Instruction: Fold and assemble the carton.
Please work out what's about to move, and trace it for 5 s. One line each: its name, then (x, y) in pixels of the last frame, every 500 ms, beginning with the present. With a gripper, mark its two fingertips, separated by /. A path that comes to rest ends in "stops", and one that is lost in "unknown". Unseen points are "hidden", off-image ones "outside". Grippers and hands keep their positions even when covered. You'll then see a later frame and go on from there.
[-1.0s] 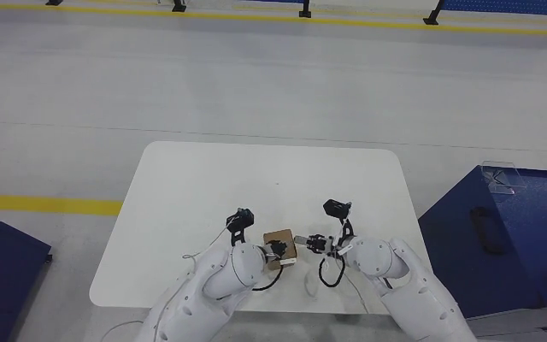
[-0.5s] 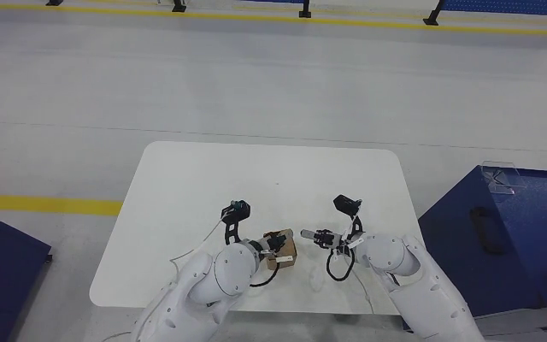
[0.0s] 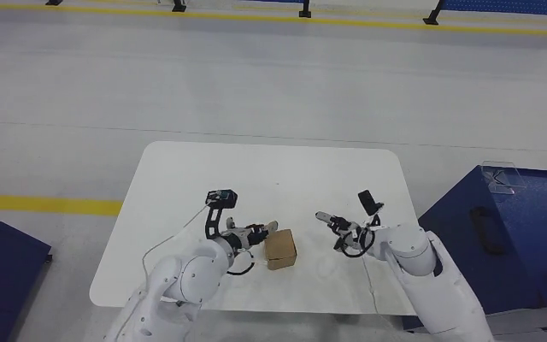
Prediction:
robot's left gripper: (236, 225)/(280, 224) (243, 242)/(275, 268) (249, 234)/(264, 283) (261, 230)/(274, 275) (265, 229)/(280, 273) (265, 231)/(280, 273) (268, 238)/(279, 268) (277, 239)/(289, 264) (267, 250)/(281, 251) (244, 222)/(263, 225) (279, 226)/(288, 239)
robot's right gripper: (316, 213)/(337, 243) (318, 207)/(329, 247) (313, 190)/(319, 232) (291, 198)/(301, 238) (285, 199)/(296, 239) (283, 201)/(295, 241) (284, 201)/(296, 241) (309, 177)/(309, 221) (312, 180)/(312, 224) (309, 186)/(311, 231) (307, 189)/(310, 233)

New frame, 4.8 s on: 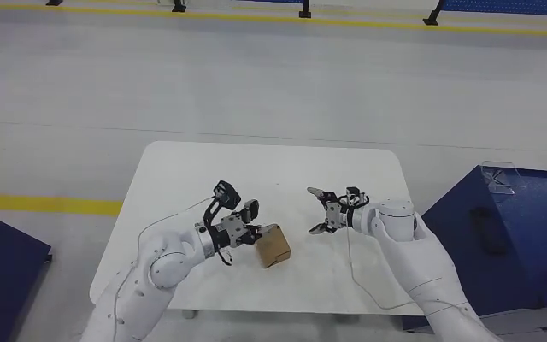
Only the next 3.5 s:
robot's left gripper: (258, 205)/(278, 229) (289, 236)/(289, 237) (292, 241)/(292, 241) (293, 237)/(293, 238) (294, 235)/(294, 235) (293, 236)/(293, 236) (292, 235)/(293, 236) (276, 217)/(303, 259)

